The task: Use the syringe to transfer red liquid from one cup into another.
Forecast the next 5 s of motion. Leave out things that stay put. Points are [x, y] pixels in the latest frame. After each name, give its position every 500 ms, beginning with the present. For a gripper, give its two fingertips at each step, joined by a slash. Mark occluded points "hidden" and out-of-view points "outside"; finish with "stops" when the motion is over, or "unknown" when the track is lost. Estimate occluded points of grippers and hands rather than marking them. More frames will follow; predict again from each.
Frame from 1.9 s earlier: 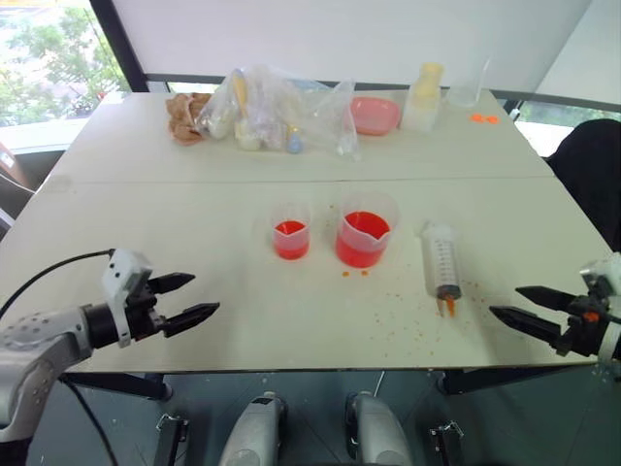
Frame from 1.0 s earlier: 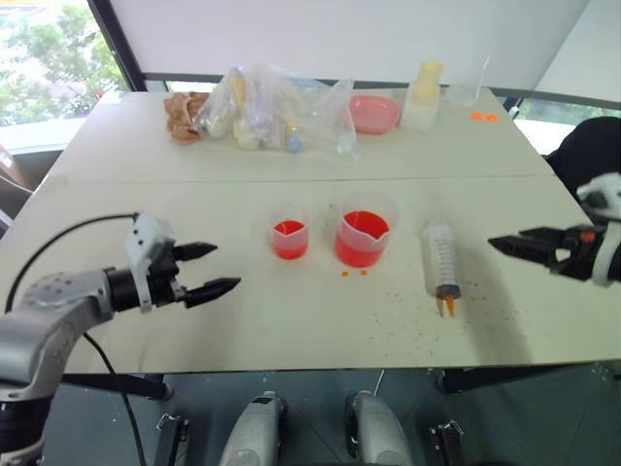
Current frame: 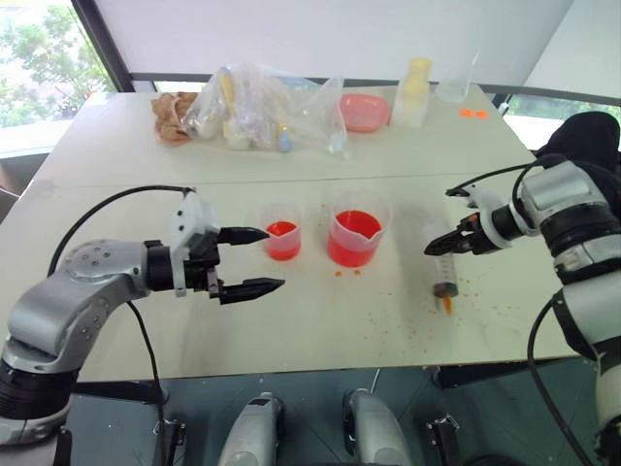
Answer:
clear syringe with orange tip: [440, 257] [446, 201] [392, 155] [368, 157] [361, 170] [360, 174] [362, 177] [363, 175] [364, 170] [353, 175] [367, 111]
left gripper: [271, 235]/[285, 282] [265, 226]/[282, 271] [276, 155]/[293, 199] [313, 84]/[333, 133] [344, 64]/[368, 115] [357, 70]/[374, 115] [371, 102]/[377, 122] [375, 106]/[377, 119] [375, 96]/[377, 109] [344, 71]/[363, 115] [253, 130]/[277, 166]
right gripper: [424, 252]/[430, 245] [428, 189]/[436, 184] [375, 148]/[398, 139] [351, 149]/[379, 140] [344, 165]/[372, 156] [343, 168]/[371, 161] [346, 173]/[373, 165] [346, 174]/[374, 166] [347, 174]/[374, 165] [335, 181]/[363, 172] [345, 120]/[379, 111]

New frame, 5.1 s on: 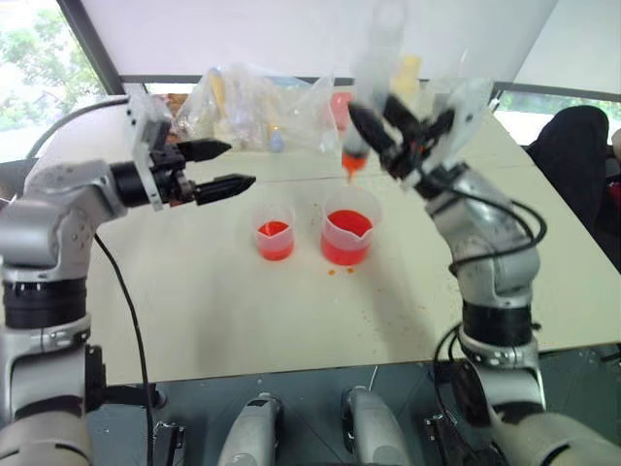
clear syringe with orange tip: [372, 95] [275, 120] [267, 152] [272, 155] [273, 144] [275, 147] [284, 131] [263, 130] [252, 145] [251, 153] [254, 160]
left gripper: [232, 146]/[256, 179] [185, 135]/[219, 171] [233, 50]/[266, 92] [244, 47]/[275, 87] [278, 62]/[284, 76] [266, 88]/[273, 99] [267, 122]/[273, 132] [238, 97]/[241, 110] [255, 61]/[262, 72] [251, 75]/[257, 87] [245, 94]/[255, 104]
right gripper: [348, 104]/[384, 95] [251, 132]/[285, 122] [248, 159]/[278, 149] [253, 163]/[281, 154] [254, 152]/[284, 145] [257, 154]/[286, 145] [267, 136]/[296, 127] [244, 135]/[276, 125] [235, 151]/[267, 141] [233, 159]/[264, 149] [236, 160]/[266, 150]

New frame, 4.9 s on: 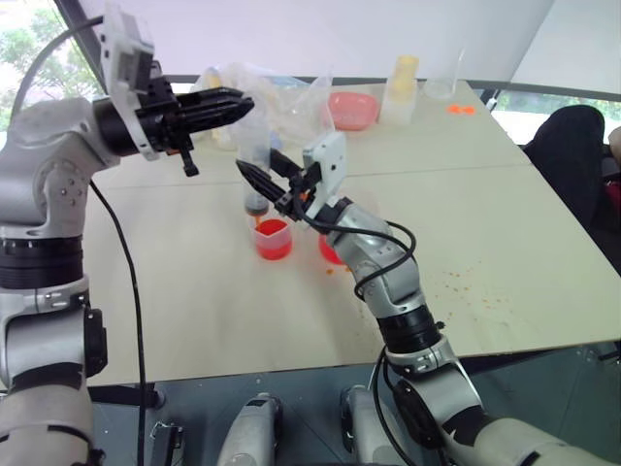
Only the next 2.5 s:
clear syringe with orange tip: [253, 160] [257, 161] [262, 172] [310, 99] [434, 145] [432, 245]
left gripper: [244, 93]/[254, 103] [248, 98]/[258, 108] [248, 112]/[258, 120] [229, 155]/[242, 176] [264, 210]/[276, 242] [295, 246]/[303, 279]
right gripper: [236, 160]/[266, 149] [239, 160]/[269, 150] [244, 172]/[272, 159] [296, 87]/[322, 85] [420, 138]/[440, 133] [416, 236]/[428, 230]

